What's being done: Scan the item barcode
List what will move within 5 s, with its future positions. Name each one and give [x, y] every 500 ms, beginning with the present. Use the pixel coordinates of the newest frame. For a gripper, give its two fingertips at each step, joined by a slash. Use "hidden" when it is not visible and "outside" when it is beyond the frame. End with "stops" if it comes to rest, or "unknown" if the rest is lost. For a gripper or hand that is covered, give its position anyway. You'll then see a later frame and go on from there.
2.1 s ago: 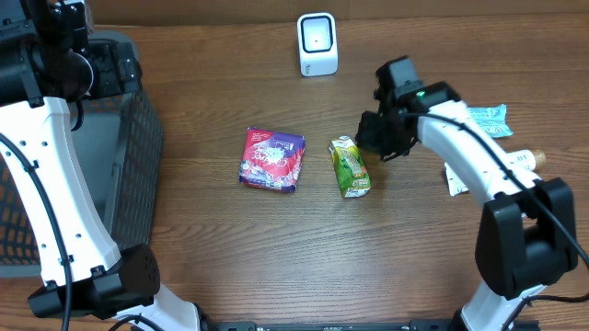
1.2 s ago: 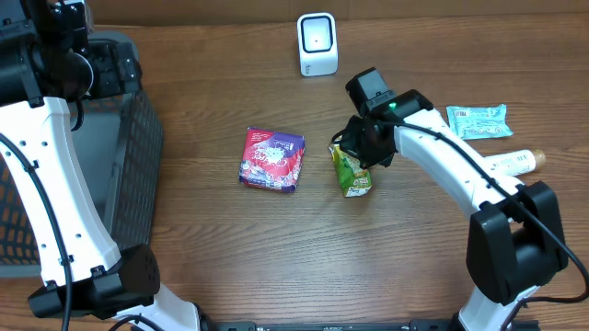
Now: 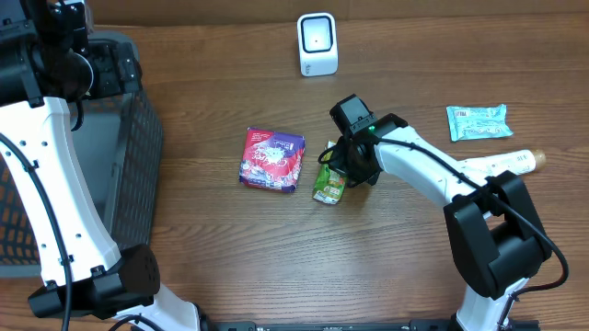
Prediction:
green snack packet: [333, 173] [333, 174] [324, 177] [324, 177] [324, 177] [332, 183] [341, 190] [346, 195] [347, 196] hidden [361, 162]
robot's right gripper: [346, 171]/[346, 171] [335, 172]/[335, 172] [321, 177]/[322, 177] [329, 162]/[347, 167] [315, 135]/[340, 135] [322, 152]/[347, 147] [388, 167]/[421, 167] [335, 179]/[364, 168] [306, 228]/[329, 210] [311, 230]/[332, 210] [343, 166]/[369, 160]

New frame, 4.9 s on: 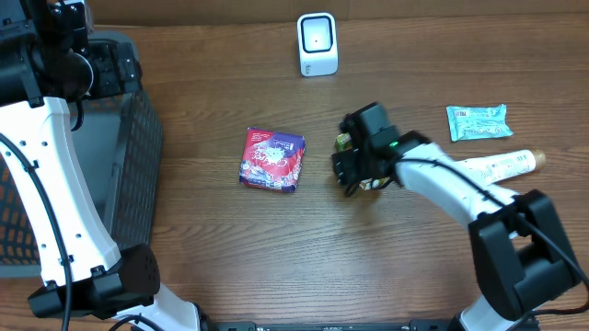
green snack packet: [361, 163] [363, 160] [362, 160] [361, 160] [365, 154] [323, 134] [288, 95] [296, 58] [331, 67] hidden [324, 4]
robot's right gripper: [336, 171]/[363, 162] [355, 151]/[388, 142] [356, 180]/[385, 163] [360, 178]/[388, 161] [368, 168]/[378, 165] [320, 153]/[327, 152] [287, 118]/[290, 117] [299, 75]/[299, 76] [331, 94]/[336, 95] outside [334, 11]/[337, 8]

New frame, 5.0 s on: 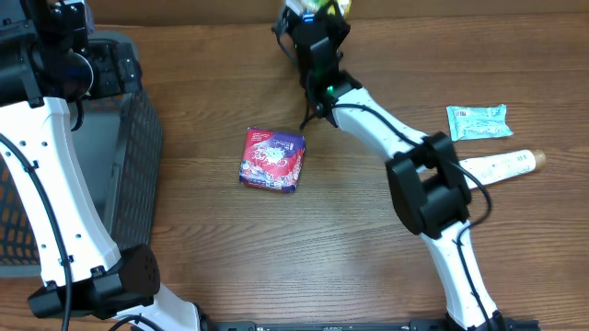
green snack packet: [324, 4] [337, 11] [338, 14] [406, 57] [474, 100] [482, 139] [467, 138] stops
robot's right gripper: [334, 11]/[337, 8] [354, 20]/[355, 17] [354, 22]/[355, 19] [336, 36]/[339, 32] [464, 91]/[470, 94] [477, 144]/[480, 148] [457, 113]/[470, 132] [338, 101]/[369, 116] [293, 144]/[331, 157] [274, 146]/[312, 154] [267, 159]/[304, 164]

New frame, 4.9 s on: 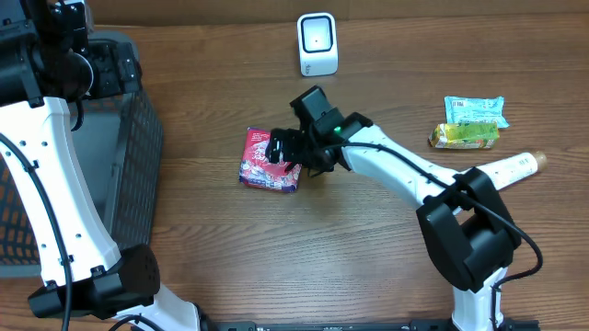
red and purple pack: [272, 159] [280, 161] [287, 163] [313, 155] [317, 159] [320, 161] [321, 160] [325, 161] [327, 151] [309, 126] [310, 146]
robot's right gripper: [268, 155]/[305, 161] [278, 162]/[301, 165] [302, 164]/[307, 165] [329, 159]/[354, 162] [319, 135]/[349, 128] [285, 163]/[312, 149] [286, 167]/[310, 154] [304, 174]/[321, 165] [310, 159]/[312, 159] [307, 117]/[308, 117] [313, 156]/[314, 156]

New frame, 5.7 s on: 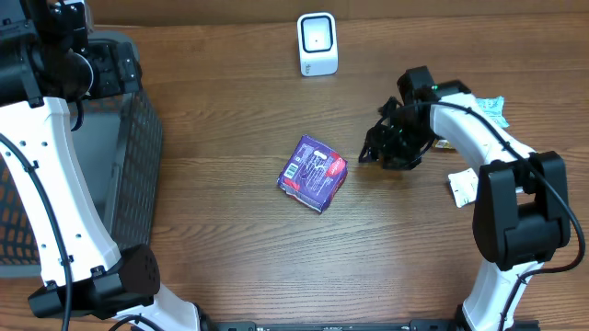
red and purple pack: [313, 173] [313, 173] [313, 173] [312, 173] [306, 176] [305, 176] [301, 178] [299, 177] [304, 158] [310, 102] [324, 51]
robot's right gripper: [361, 161]/[382, 166] [353, 136]/[385, 133] [323, 162]/[348, 148] [315, 168]/[336, 158] [322, 166]/[330, 164] [314, 154]/[333, 154] [308, 175]/[324, 170] [309, 175]/[316, 174] [318, 157]/[321, 158] [332, 89]/[335, 88] [348, 51]/[350, 50]

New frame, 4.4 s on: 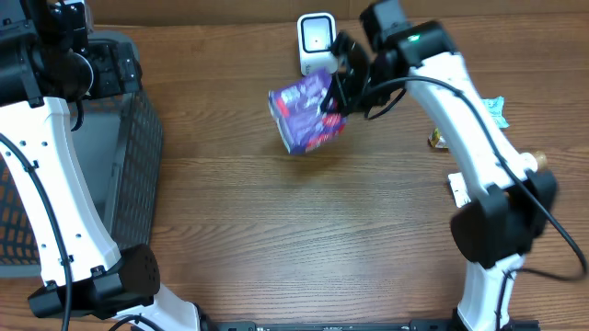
red and purple pack: [307, 112] [321, 62] hidden hidden [346, 4] [335, 3] [335, 2] [336, 13] [319, 49] [357, 94] [479, 116]
robot's right gripper: [326, 106]/[329, 106] [347, 53]/[349, 53] outside outside [349, 2]/[349, 0] [340, 0]/outside [333, 0]/outside [343, 7]/[343, 6] [325, 35]/[325, 33] [393, 100]/[394, 100] [503, 124]/[504, 125]

